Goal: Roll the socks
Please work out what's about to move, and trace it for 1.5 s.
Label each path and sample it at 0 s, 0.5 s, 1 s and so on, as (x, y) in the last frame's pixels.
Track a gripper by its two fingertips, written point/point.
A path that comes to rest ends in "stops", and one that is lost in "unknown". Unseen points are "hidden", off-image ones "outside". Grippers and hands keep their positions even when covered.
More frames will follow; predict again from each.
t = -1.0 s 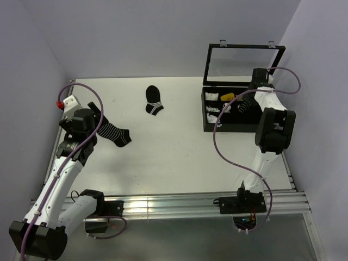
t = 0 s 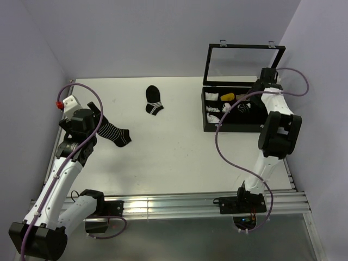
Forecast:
robot's left gripper: (81, 126)/(99, 114) (74, 121)/(93, 109) (42, 123)/(61, 107) (24, 140)/(42, 122)
robot's right gripper: (249, 99)/(256, 104) (273, 76)/(289, 88) (290, 112)/(313, 126) (282, 126)/(305, 136)

